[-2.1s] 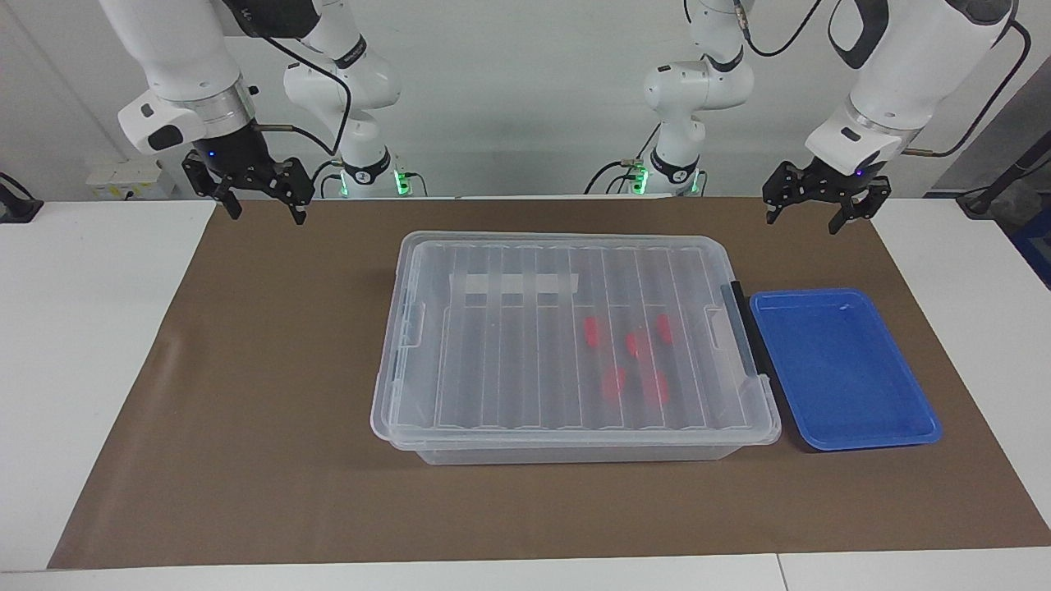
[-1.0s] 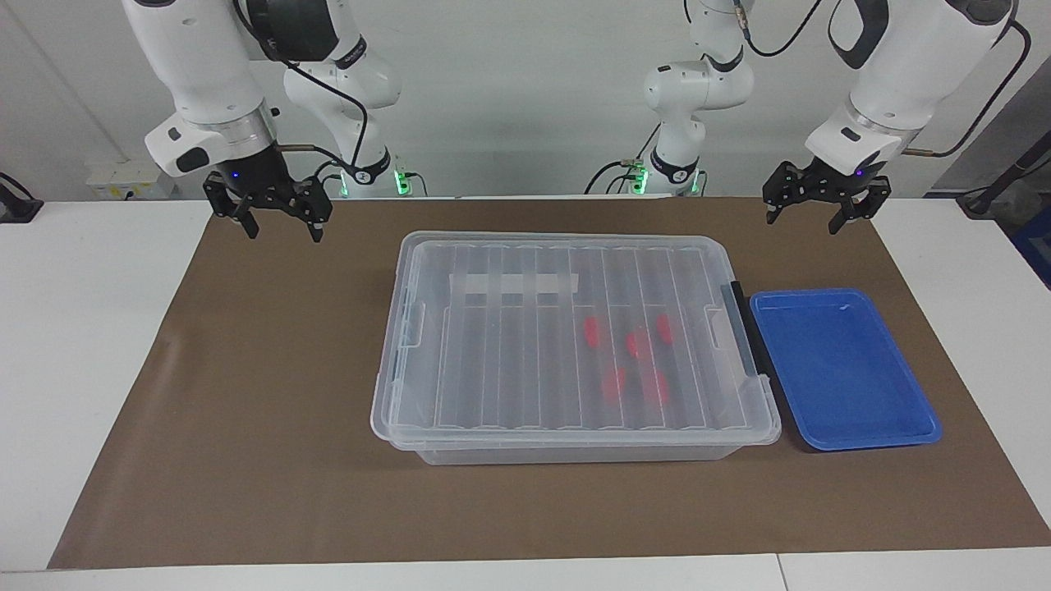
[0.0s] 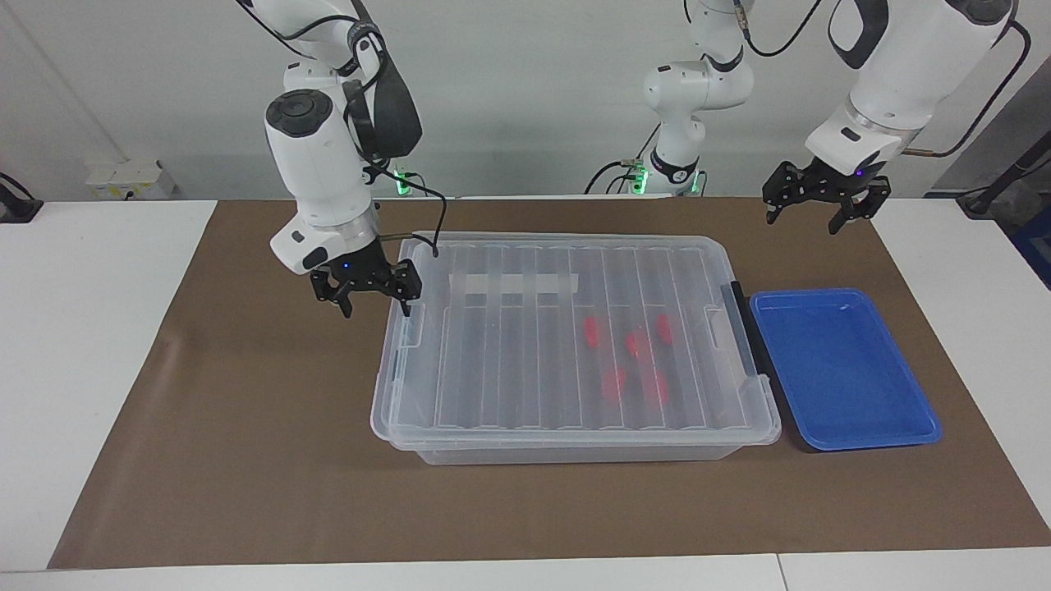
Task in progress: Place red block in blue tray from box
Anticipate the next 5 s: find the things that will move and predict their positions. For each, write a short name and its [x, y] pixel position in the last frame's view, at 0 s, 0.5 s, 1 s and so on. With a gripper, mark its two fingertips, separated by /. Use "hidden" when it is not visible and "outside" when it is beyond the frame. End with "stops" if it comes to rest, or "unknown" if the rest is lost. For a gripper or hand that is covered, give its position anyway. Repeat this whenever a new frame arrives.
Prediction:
clear plastic lid: [571, 335] [571, 335] [570, 335] [543, 335] [497, 335] [446, 335] [412, 335] stops
robot's left gripper: [774, 220]/[832, 228] [774, 220]/[832, 228] [774, 220]/[832, 228] [774, 220]/[832, 228] [774, 220]/[832, 228] [774, 220]/[832, 228] [774, 220]/[832, 228] [774, 220]/[832, 228] [774, 219]/[832, 228] [774, 224]/[827, 218] [703, 258]/[752, 248]
robot's right gripper: [350, 313]/[405, 312] [359, 322]/[411, 322] [354, 324]/[406, 323] [323, 332]/[376, 329] [274, 340]/[330, 332] [225, 343]/[284, 330] [191, 342]/[250, 325] [193, 340]/[252, 323] [217, 296]/[276, 289] [231, 264]/[289, 266] [222, 238]/[281, 243]

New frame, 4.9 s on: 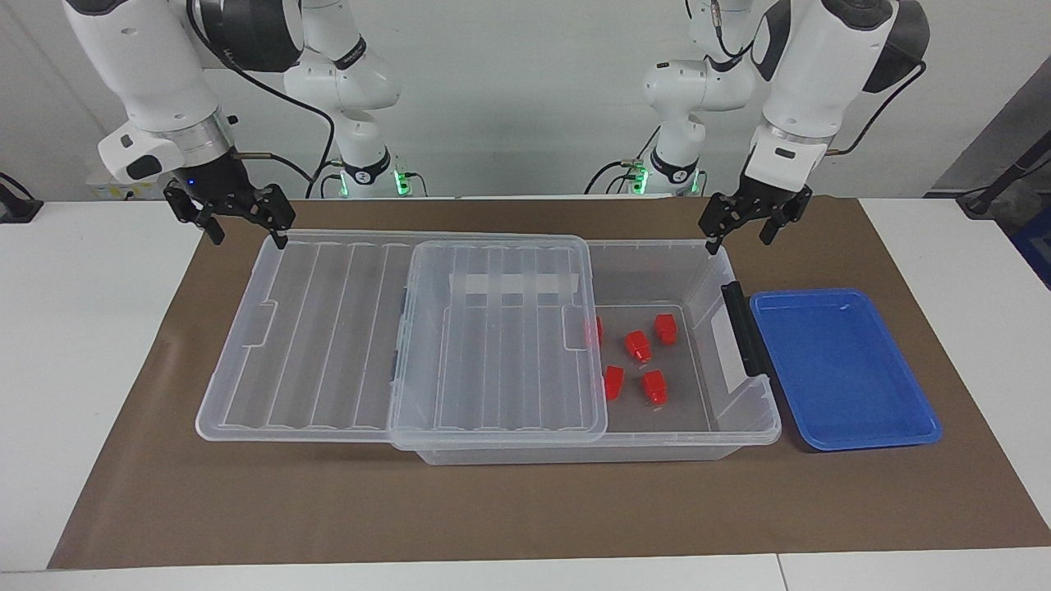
red block: [636, 345] [636, 345] [636, 345] [636, 345] [636, 345] [636, 345] [637, 346] [643, 341] [670, 323] [754, 292] [835, 271]
robot's left gripper: [715, 250]/[764, 241] [646, 312]/[693, 301] [630, 336]/[671, 323] [622, 342]/[660, 329] [613, 349]/[650, 336] [615, 350]/[647, 338] [622, 350]/[642, 343] [625, 349]/[639, 344] [648, 320]/[664, 315] [727, 274]/[745, 270] [830, 258]/[850, 258]

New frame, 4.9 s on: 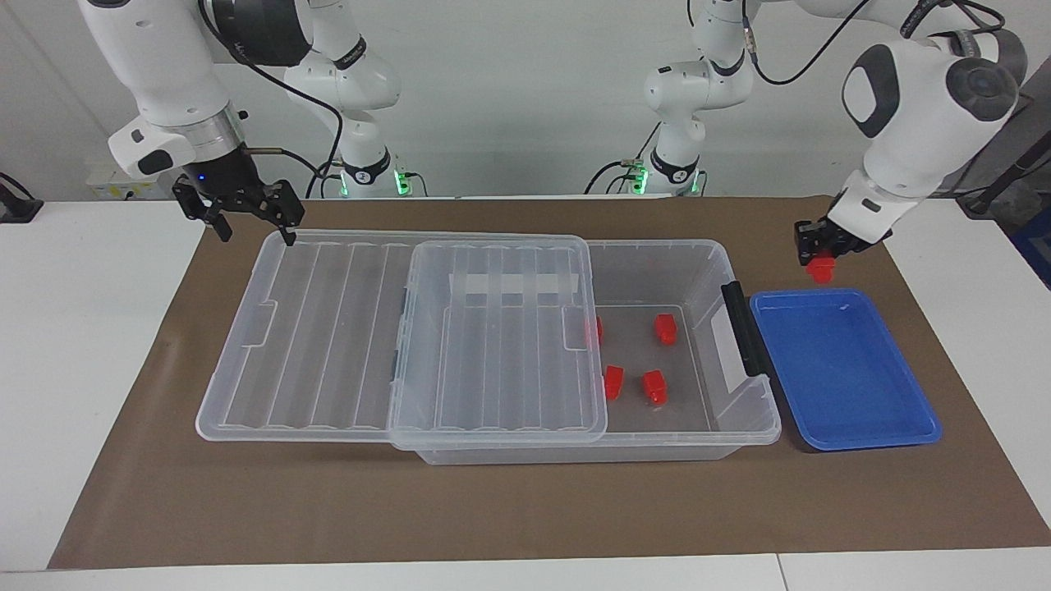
clear plastic lid: [407, 335] [407, 335] [407, 335] [408, 335] [412, 335] [459, 335] [516, 335] [551, 335] [568, 335] stops
red block: [821, 268] [875, 286] [852, 318] [829, 333] [817, 346] stops
robot's left gripper: [808, 260]/[828, 259] [863, 280]/[882, 280] [839, 314]/[857, 313] [813, 331]/[829, 329] [804, 345]/[819, 343] [802, 351]/[817, 350] [798, 352]/[820, 350] [795, 350]/[827, 347] [821, 316]/[858, 314] [819, 283]/[867, 283] [797, 261]/[850, 265]
robot's right gripper: [229, 237]/[289, 242] [222, 276]/[249, 279] [211, 332]/[211, 332] [208, 354]/[209, 354] [220, 355]/[221, 355] [268, 356]/[268, 356] [326, 350]/[327, 350] [365, 343]/[366, 343] [377, 340]/[378, 340] [362, 318]/[365, 318] [293, 299]/[338, 303]

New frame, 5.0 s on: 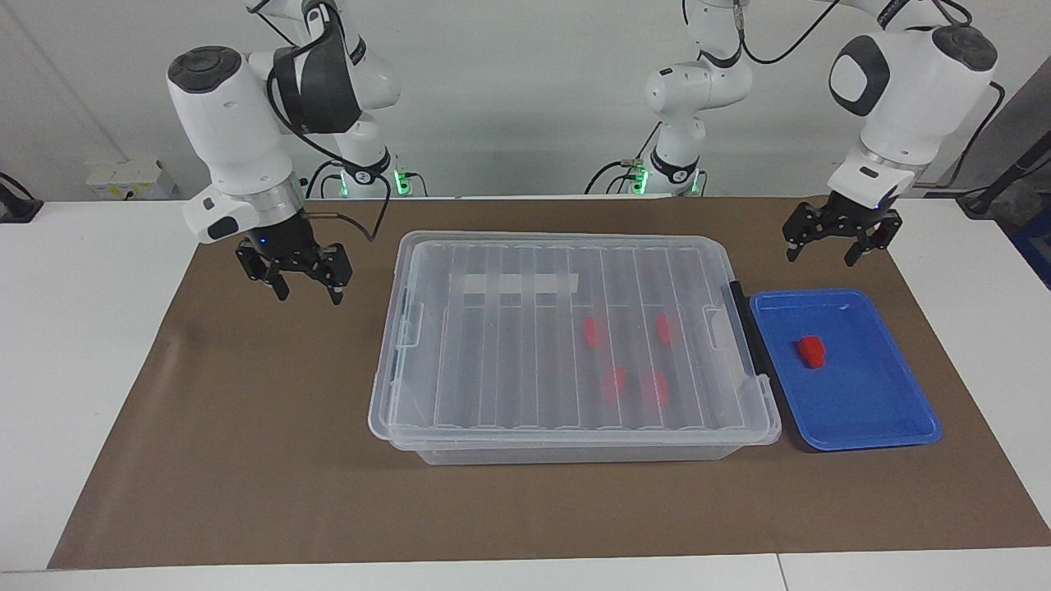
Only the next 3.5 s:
robot's left gripper: [794, 257]/[848, 261] [758, 240]/[813, 248] [764, 241]/[818, 249] [747, 247]/[801, 257] [726, 250]/[780, 261] [741, 253]/[794, 263] [744, 250]/[798, 260] [749, 251]/[803, 260]
robot's right gripper: [287, 296]/[335, 300] [236, 256]/[291, 266] [224, 232]/[280, 243] [231, 226]/[288, 236] [240, 225]/[298, 232] stops

